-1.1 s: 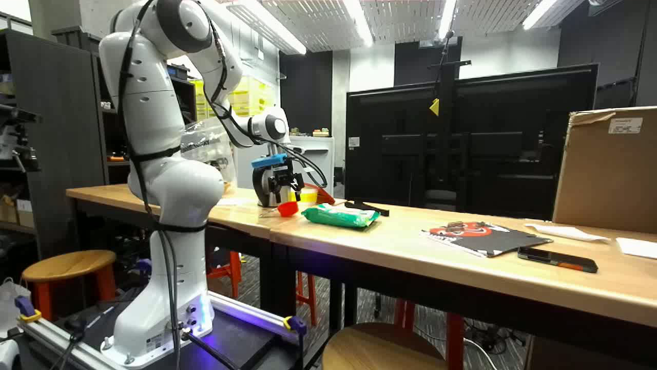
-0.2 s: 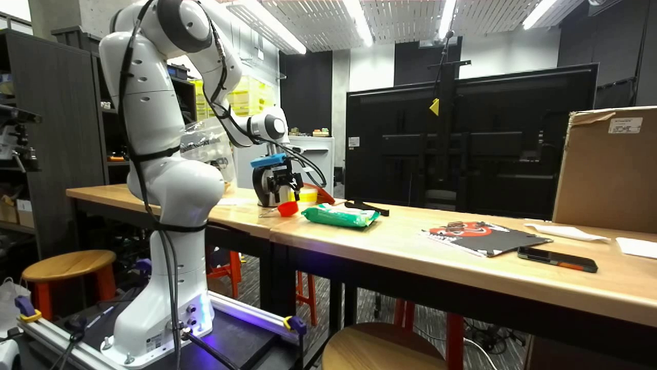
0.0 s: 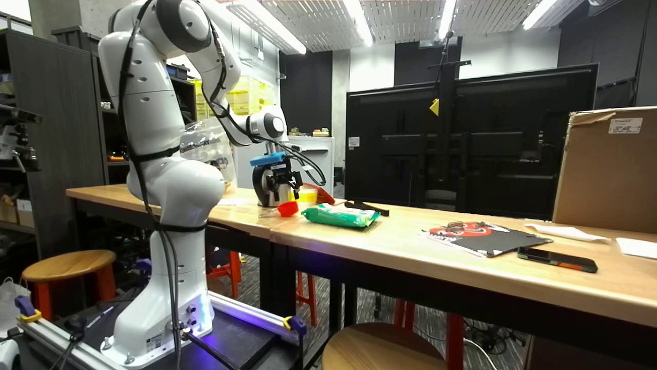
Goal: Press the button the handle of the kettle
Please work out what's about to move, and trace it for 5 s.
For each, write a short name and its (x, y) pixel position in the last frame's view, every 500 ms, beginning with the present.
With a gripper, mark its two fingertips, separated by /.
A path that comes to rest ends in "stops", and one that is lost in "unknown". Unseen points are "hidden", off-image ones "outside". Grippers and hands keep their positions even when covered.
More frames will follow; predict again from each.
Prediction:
gripper: (296, 199)/(278, 201) (291, 187)/(274, 191) (280, 176)/(263, 182) (266, 169)/(248, 176) (261, 167)/(248, 172) (258, 171)/(255, 172) (257, 167)/(257, 167) stops

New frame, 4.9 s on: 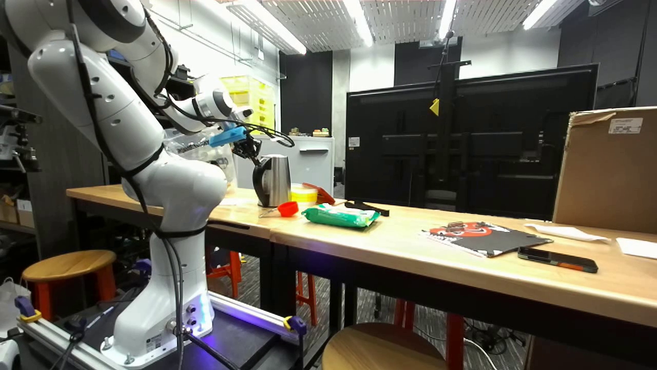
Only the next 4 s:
gripper: (258, 164)/(258, 164) (258, 164)/(258, 164) (259, 166)/(259, 166) (260, 166)/(260, 166) (258, 165)/(258, 165) (257, 163)/(256, 163) (255, 173)/(255, 173) (255, 183)/(255, 183) (258, 186)/(253, 187)

